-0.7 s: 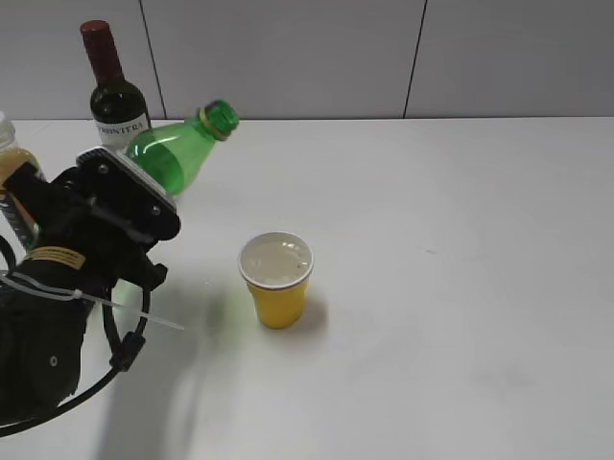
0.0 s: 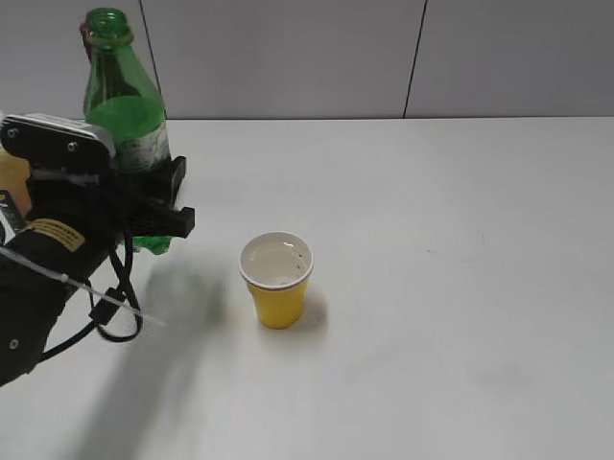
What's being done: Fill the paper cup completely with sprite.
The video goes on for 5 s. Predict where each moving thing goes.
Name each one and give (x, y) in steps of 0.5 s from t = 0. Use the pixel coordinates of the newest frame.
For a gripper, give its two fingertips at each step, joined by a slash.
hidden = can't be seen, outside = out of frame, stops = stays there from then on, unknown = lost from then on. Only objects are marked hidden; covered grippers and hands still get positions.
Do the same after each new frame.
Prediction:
green Sprite bottle: (131, 142) (170, 136) (200, 130) (210, 132) (213, 148) (214, 150) stops
robot's left gripper: (133, 155)/(176, 165) (178, 153)/(213, 164) (210, 131)/(242, 141) (218, 149)/(249, 159) (216, 148)/(259, 163) (201, 154)/(248, 171) (167, 175)/(216, 192) (122, 150)/(176, 167) (45, 102)/(104, 121) outside/(28, 43) outside

